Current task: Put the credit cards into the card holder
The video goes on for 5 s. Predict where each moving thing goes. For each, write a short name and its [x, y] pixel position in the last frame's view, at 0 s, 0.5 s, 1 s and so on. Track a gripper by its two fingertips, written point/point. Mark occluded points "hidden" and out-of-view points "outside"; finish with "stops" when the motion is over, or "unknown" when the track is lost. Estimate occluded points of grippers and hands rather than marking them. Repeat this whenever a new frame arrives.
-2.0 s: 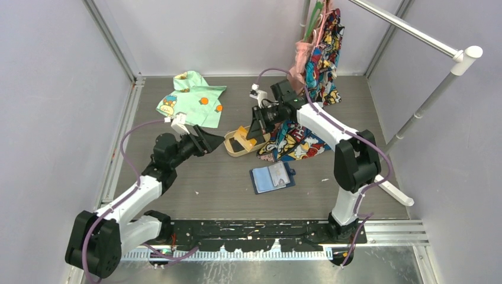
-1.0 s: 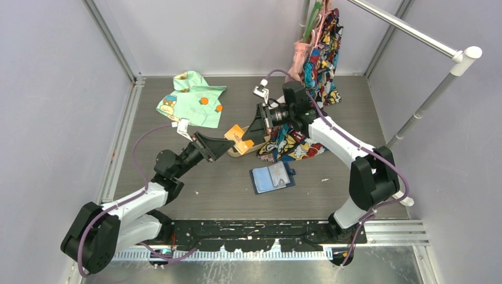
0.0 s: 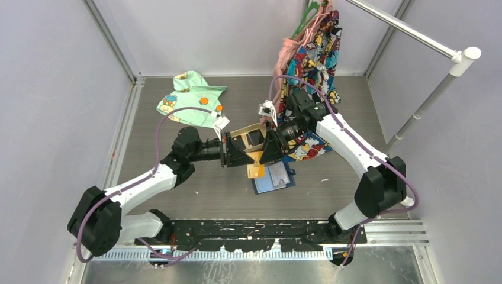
orange credit card: [255, 165] [269, 172] [278, 175] [278, 174] [277, 175] [275, 176] [274, 177] [274, 180] [275, 181] stops
robot's left gripper: [253, 160]/[253, 160] [252, 159]/[254, 163] [244, 178]/[252, 179] [245, 178]/[252, 178] [247, 178]/[255, 177] [247, 178]/[255, 177] [251, 176]/[257, 176] [256, 172]/[261, 172] stops
robot's right gripper: [260, 161]/[260, 155] [264, 165]/[264, 165] [283, 165]/[283, 165] [283, 167]/[283, 167] [280, 167]/[280, 167] [277, 168]/[277, 168] [278, 170]/[278, 170] [279, 174]/[279, 174] [280, 176]/[280, 176] stops

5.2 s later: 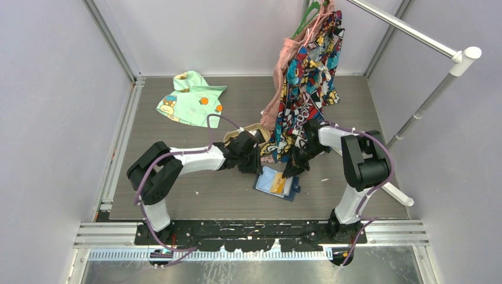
orange credit card: [278, 183] [281, 184] [285, 181] [287, 178] [288, 178] [288, 179] [288, 179] [288, 179] [285, 177] [281, 178] [276, 180]
robot's left gripper: [257, 173]/[262, 173] [257, 173]/[262, 173] [256, 169]/[263, 169] [259, 174]/[268, 175] [266, 175]/[268, 175] [261, 172]/[268, 172] [268, 172]/[275, 172] [271, 175]/[275, 176] [264, 177]/[265, 177] [258, 175]/[258, 175] [257, 175]/[257, 174]
robot's right gripper: [284, 177]/[284, 177] [286, 177]/[286, 177] [289, 174]/[289, 174] [292, 170]/[292, 170] [292, 172]/[292, 172] [292, 172]/[292, 172] [292, 172]/[292, 172] [292, 172]/[292, 172] [289, 171]/[289, 171] [283, 169]/[283, 169] [279, 174]/[279, 174]

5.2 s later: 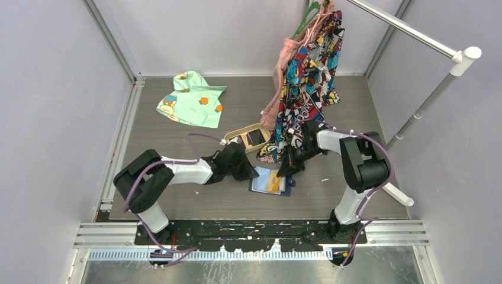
orange credit card: [274, 181] [273, 181] [273, 180] [271, 180] [270, 180] [269, 180] [268, 180] [267, 179] stops
robot's left gripper: [256, 174]/[257, 174] [257, 174]/[257, 174] [259, 173]/[259, 173] [259, 173]/[260, 173] [258, 173]/[262, 171] [271, 167]/[274, 167] [282, 177]/[284, 177] [277, 178]/[279, 179] [270, 177]/[273, 178] [265, 171]/[268, 172] [241, 166]/[254, 170]
robot's right gripper: [278, 176]/[278, 176] [276, 178]/[276, 178] [278, 174]/[278, 174] [276, 173]/[276, 173] [274, 173]/[274, 173] [273, 173]/[273, 173] [273, 172]/[273, 173] [272, 172]/[273, 173] [271, 171]/[273, 173] [272, 167]/[275, 168] [277, 162]/[279, 161]

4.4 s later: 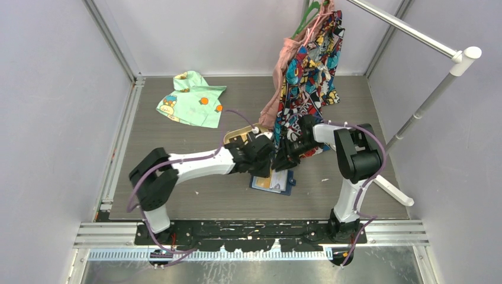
robot's left gripper: [266, 174]/[269, 174] [243, 166]/[255, 170] [247, 170]/[256, 171] [254, 175]/[259, 174] [254, 179]/[259, 178] [256, 181]/[261, 180] [254, 182]/[260, 180] [257, 182]/[261, 181] [261, 179]/[264, 178] [270, 176]/[274, 174] [270, 177]/[274, 175]
robot's right gripper: [272, 168]/[275, 170] [276, 162]/[278, 162] [275, 174]/[276, 173] [273, 178]/[273, 177] [272, 179]/[272, 179] [271, 179]/[271, 179] [271, 179]/[271, 179] [271, 179]/[271, 178] [272, 177]/[272, 177] [276, 168]/[278, 165] [272, 167]/[278, 164]

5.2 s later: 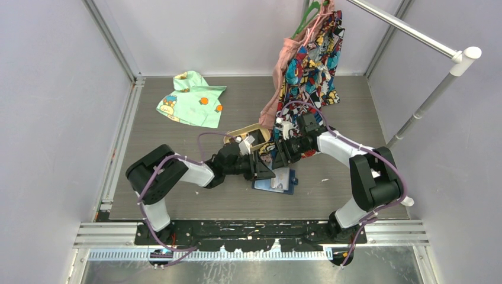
robot's left gripper: [271, 177]/[275, 175] [271, 178]/[275, 176] [268, 177]/[273, 176] [261, 168]/[265, 168] [272, 178]/[275, 178] [243, 148]/[253, 151] [209, 153]/[223, 150] [215, 155]/[226, 151] [225, 150]/[232, 146] [227, 148]/[232, 145] [227, 151]/[231, 149]
robot's right gripper: [272, 167]/[279, 165] [273, 168]/[279, 165] [278, 169]/[284, 165] [285, 169]/[290, 165] [284, 162]/[286, 161] [279, 142]/[281, 137] [239, 138]/[246, 128] [237, 142]/[247, 138] [238, 142]/[248, 140] [233, 143]/[241, 142] [235, 142]/[240, 143]

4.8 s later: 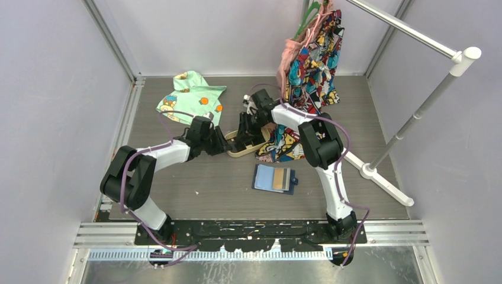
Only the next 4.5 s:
robot's right gripper: [235, 142]/[240, 143] [234, 141]/[237, 142] [231, 143]/[234, 144] [233, 144]/[236, 145] [235, 148]/[235, 148] [235, 144]/[236, 144] [234, 144]/[236, 144] [238, 143]/[240, 144] [241, 142]/[243, 142] [248, 139]/[248, 139]

